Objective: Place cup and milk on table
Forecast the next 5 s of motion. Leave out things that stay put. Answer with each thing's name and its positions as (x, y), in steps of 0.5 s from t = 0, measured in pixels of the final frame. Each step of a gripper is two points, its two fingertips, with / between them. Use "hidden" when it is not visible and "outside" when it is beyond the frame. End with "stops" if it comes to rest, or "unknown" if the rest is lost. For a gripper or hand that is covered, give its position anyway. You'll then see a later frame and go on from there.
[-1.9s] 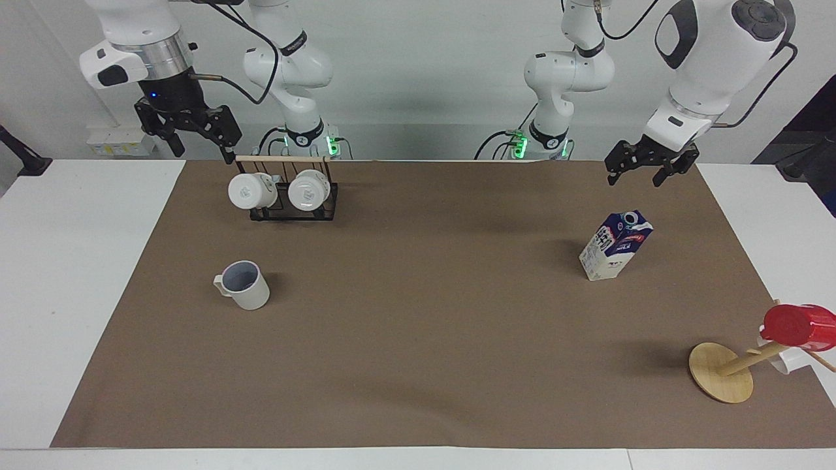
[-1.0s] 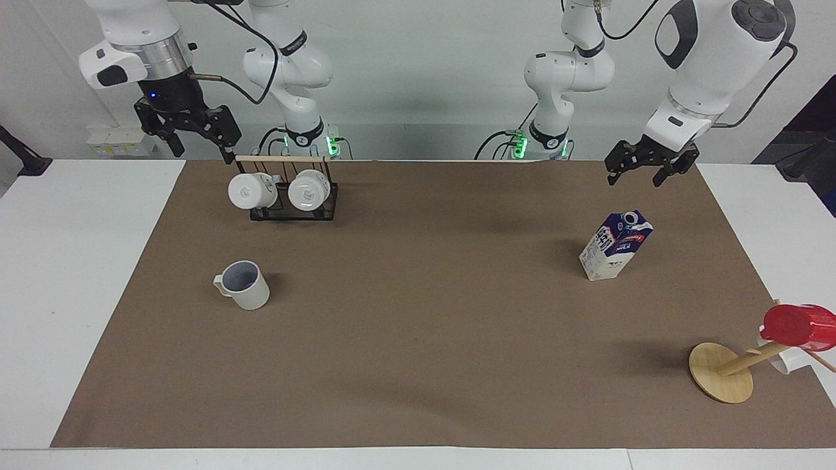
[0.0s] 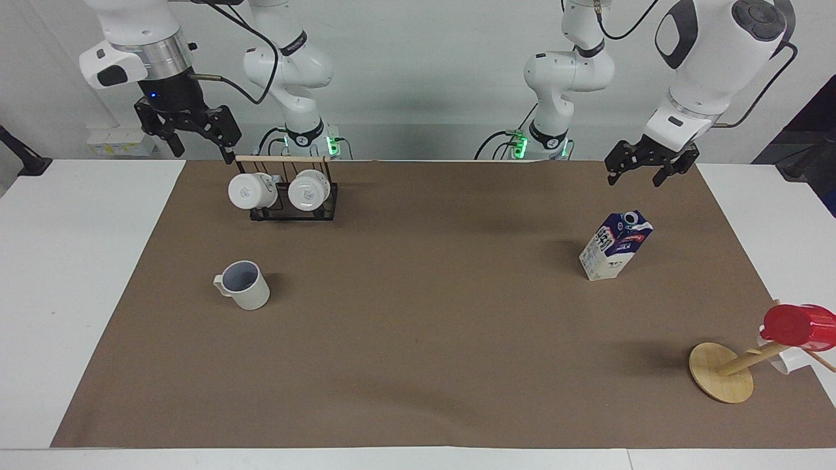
white mug: (244, 285) (244, 285) (244, 285) (244, 285) (244, 285) (244, 285) (244, 285) (244, 285) (247, 285) (274, 285) (349, 274)
robot's left gripper: (614, 182)/(655, 183) (614, 182)/(655, 183) (614, 182)/(655, 183) (614, 182)/(655, 183) (616, 184)/(657, 184) (614, 217)/(652, 215) (608, 227)/(644, 226) (614, 229)/(635, 229) (620, 227)/(641, 227) (627, 216)/(648, 216) (616, 218)/(637, 217)
robot's right gripper: (181, 154)/(228, 161) (181, 154)/(228, 161) (183, 164)/(230, 170) (201, 211)/(245, 216) (224, 264)/(265, 268) (242, 288)/(280, 292) (245, 286)/(283, 290) (248, 281)/(283, 283) (264, 281)/(271, 282) (281, 282)/(283, 282) (368, 268)/(370, 268)

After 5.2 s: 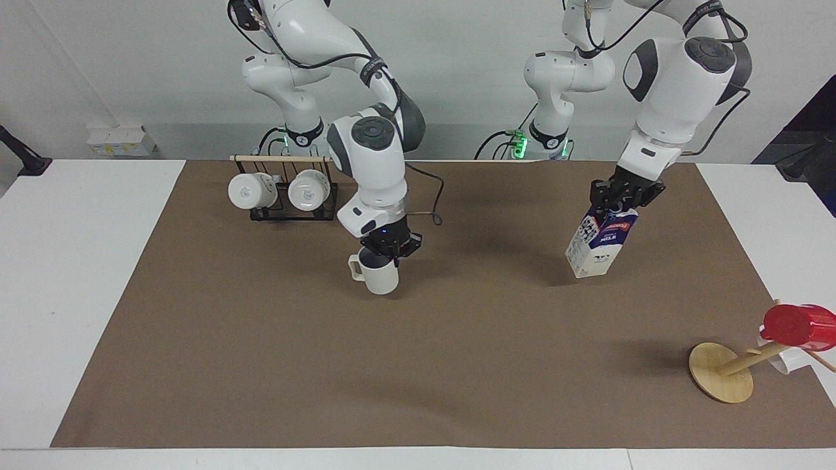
white mug: (376, 270) (403, 259) stops
blue and white milk carton: (601, 240) (567, 243) (546, 242) (527, 237) (499, 236) (478, 238) stops
robot's left gripper: (600, 220)/(620, 218) (565, 222)/(585, 220) (546, 220)/(565, 219) (529, 217)/(547, 216) (501, 216)/(518, 216) (471, 219)/(489, 218) (469, 226)/(486, 224) (470, 229)/(487, 227) (466, 230)/(493, 226) (510, 199)/(549, 196) (586, 181)/(627, 180)
robot's right gripper: (392, 265)/(394, 265) (420, 255)/(422, 255) (419, 254)/(421, 254) (408, 249)/(437, 252) (327, 217)/(368, 225) (236, 184)/(280, 190) (205, 168)/(251, 174) (190, 170)/(236, 176) stops

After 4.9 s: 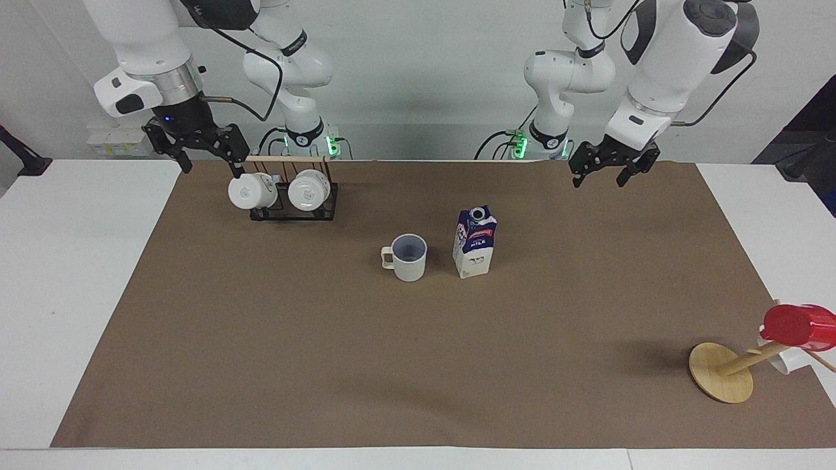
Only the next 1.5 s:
robot's left gripper: (576, 185)/(617, 184) (599, 170)/(640, 171) (617, 160)/(659, 163) (618, 156)/(660, 161)

